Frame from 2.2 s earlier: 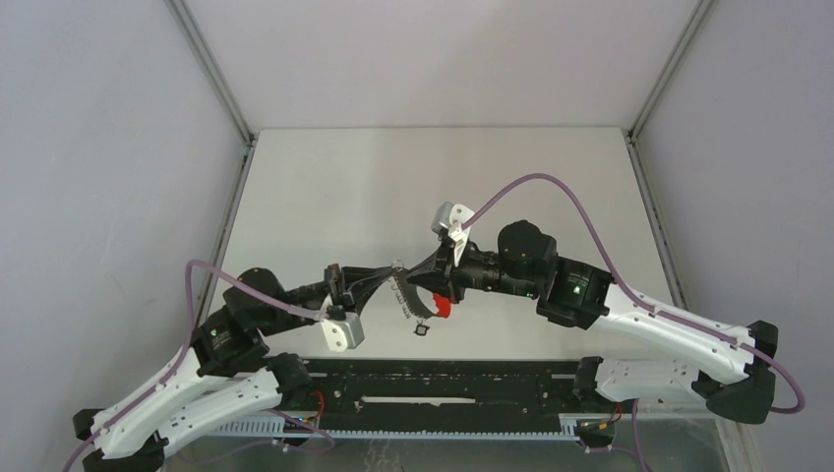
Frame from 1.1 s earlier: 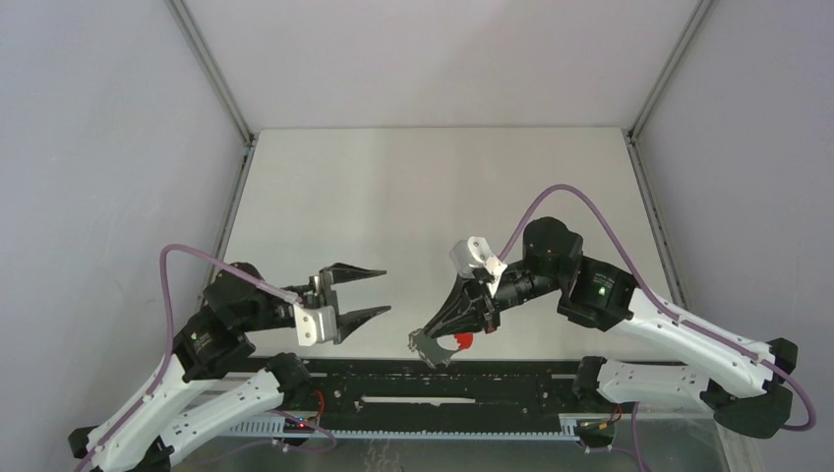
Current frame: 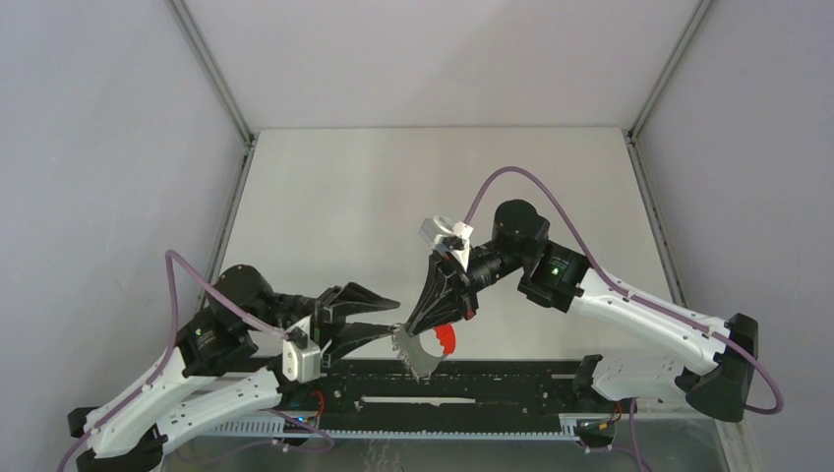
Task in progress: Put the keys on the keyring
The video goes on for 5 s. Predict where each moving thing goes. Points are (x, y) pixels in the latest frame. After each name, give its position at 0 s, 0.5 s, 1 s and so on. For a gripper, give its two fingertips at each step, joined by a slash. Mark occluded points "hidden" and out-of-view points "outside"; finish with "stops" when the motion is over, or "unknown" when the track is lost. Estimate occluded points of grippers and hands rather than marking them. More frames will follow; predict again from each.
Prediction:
robot's left gripper: (401, 307)/(399, 328) (399, 316)/(399, 321) (398, 318)/(398, 318) (393, 324)/(393, 324) (394, 304)/(392, 321) (394, 304)/(393, 321) (396, 309)/(394, 327) (394, 310)/(393, 323) (392, 315)/(390, 330) stops

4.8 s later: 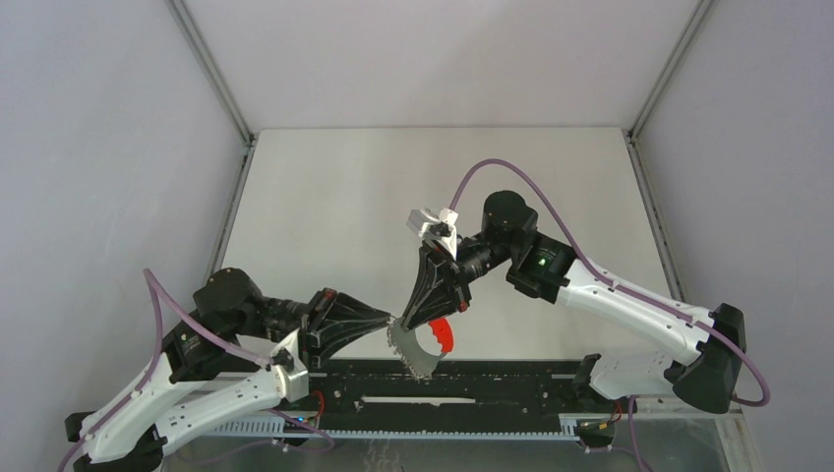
metal keyring holder with red handle: (420, 343) (420, 342) (421, 344) (402, 326) (398, 313) (408, 308) stops
key with black tag: (425, 382) (428, 382) (424, 382) (369, 353) (369, 340) (407, 341) (425, 351) (401, 346) (401, 341) (412, 341) (426, 347)
robot's left gripper: (391, 319)/(391, 321) (391, 319)/(391, 319) (389, 323)/(389, 323) (401, 320)/(401, 320) (407, 300)/(407, 300) (405, 292)/(405, 292) (410, 293)/(410, 293) (408, 298)/(408, 298) (407, 297)/(407, 297) (407, 294)/(407, 294) (403, 276)/(404, 302)
robot's right gripper: (402, 324)/(402, 324) (402, 323)/(402, 323) (403, 323)/(403, 323) (411, 337)/(394, 314) (428, 301)/(423, 271) (421, 306)/(420, 269) (421, 304)/(421, 278) (411, 304)/(409, 287) (407, 294)/(407, 294) (408, 293)/(408, 293) (414, 297)/(414, 297)

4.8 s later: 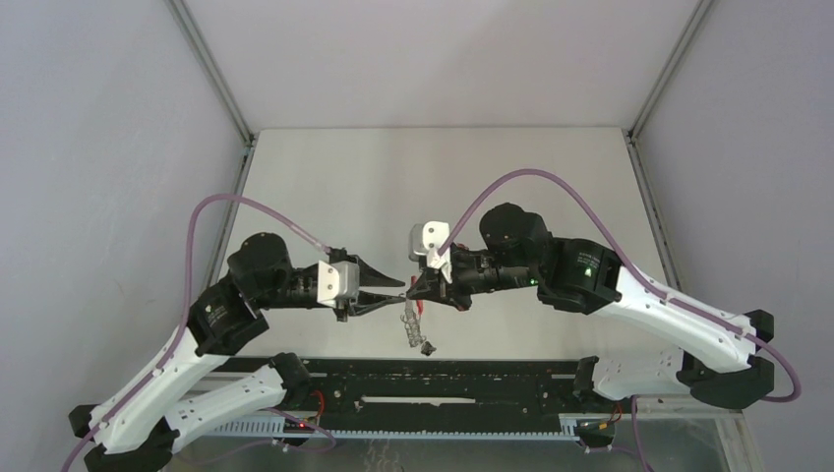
key with black tag: (427, 348) (423, 345) (419, 341) (415, 340) (409, 344) (405, 361) (405, 349) (406, 346) (419, 333) (431, 334) (429, 340)
robot's left gripper: (406, 286)/(406, 297) (394, 277)/(396, 300) (401, 282)/(401, 304) (404, 294)/(404, 300) (403, 298)/(403, 298) (401, 305)/(401, 305) (399, 296)/(399, 296) (398, 295)/(398, 295) (398, 293)/(398, 293) (397, 286)/(397, 299) (401, 293)/(401, 303)
robot's right gripper: (408, 293)/(408, 293) (416, 295)/(416, 295) (413, 293)/(413, 293) (409, 294)/(409, 294) (406, 297)/(406, 297) (416, 294)/(416, 266) (409, 302)/(409, 284) (402, 301)/(402, 291) (400, 292)/(400, 292) (410, 296)/(410, 296) (401, 298)/(401, 298)

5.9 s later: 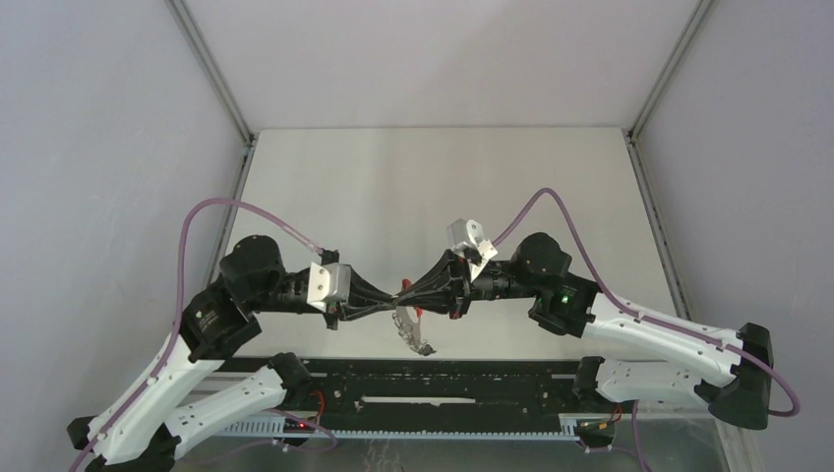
key with black tag: (426, 349) (409, 351) (408, 343) (389, 346) (404, 338) (400, 335) (391, 339) (412, 342) (400, 345) (406, 349) (415, 353)
robot's left gripper: (399, 301)/(399, 304) (398, 303)/(398, 303) (399, 300)/(399, 300) (390, 297)/(390, 297) (389, 297)/(389, 297) (390, 295)/(390, 295) (391, 292)/(391, 292) (383, 289)/(384, 303) (396, 291)/(396, 303) (397, 297)/(397, 305) (395, 299)/(395, 308)
robot's right gripper: (394, 300)/(394, 300) (394, 308)/(393, 293) (407, 296)/(406, 276) (401, 299)/(401, 287) (394, 293)/(394, 282) (392, 289)/(392, 284) (391, 289)/(391, 289) (401, 292)/(401, 292) (398, 292)/(398, 292) (392, 293)/(392, 293) (389, 298)/(389, 298)

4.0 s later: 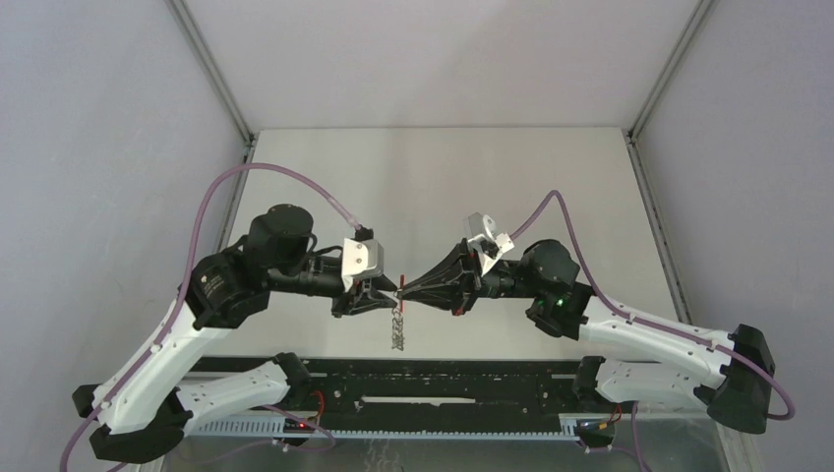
key with black tag: (399, 346) (406, 349) (416, 354) (402, 341) (400, 350) (412, 347) (387, 350) (386, 345) (391, 343) (408, 342) (395, 352)
robot's left gripper: (397, 291)/(397, 303) (397, 297)/(397, 306) (395, 302)/(395, 306) (392, 303)/(392, 305) (391, 302)/(391, 302) (388, 299)/(388, 299) (385, 300)/(385, 300) (385, 300)/(385, 300) (384, 302)/(384, 302) (384, 303)/(384, 303) (378, 293)/(377, 321)
robot's right gripper: (398, 292)/(398, 292) (392, 294)/(392, 294) (388, 297)/(388, 297) (389, 298)/(389, 298) (391, 306)/(390, 296) (401, 297)/(400, 273) (394, 314)/(392, 297) (387, 303)/(387, 291) (386, 300)/(386, 300) (385, 300)/(385, 300) (397, 303)/(397, 303)

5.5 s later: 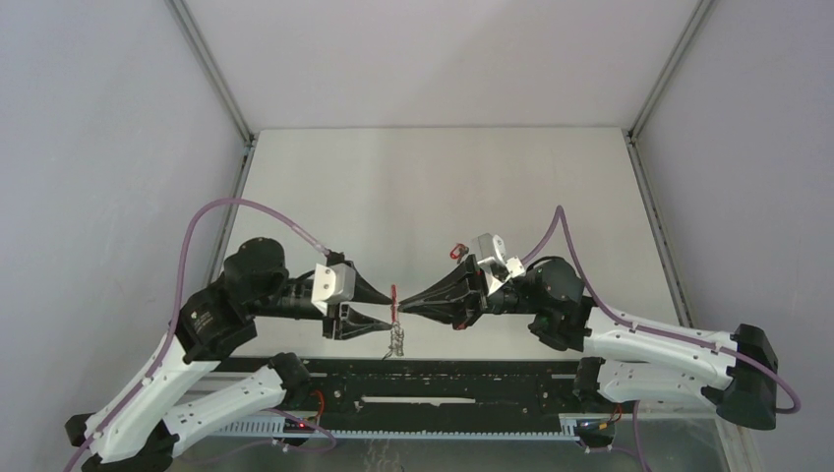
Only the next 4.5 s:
metal keyring holder with red handle: (395, 319) (404, 331) (399, 334) (387, 327) (388, 328) (387, 329) (391, 329) (396, 331) (390, 336) (395, 323)
key with black tag: (388, 353) (422, 362) (444, 357) (415, 353) (402, 349) (403, 348) (402, 352) (406, 361) (388, 374) (408, 355)
robot's left gripper: (394, 303)/(393, 324) (397, 301)/(397, 314) (394, 309)/(394, 309) (390, 316)/(390, 316) (387, 319)/(387, 319) (387, 321)/(387, 321) (390, 299)/(385, 332) (375, 296)/(376, 314) (386, 319)/(386, 323) (389, 309)/(389, 323)
robot's right gripper: (399, 303)/(399, 303) (394, 305)/(394, 305) (395, 305)/(395, 304) (403, 309)/(400, 287) (398, 323)/(393, 304) (391, 325)/(387, 314) (387, 320)/(387, 320) (395, 320)/(395, 320) (391, 317)/(391, 317) (390, 314)/(390, 314)

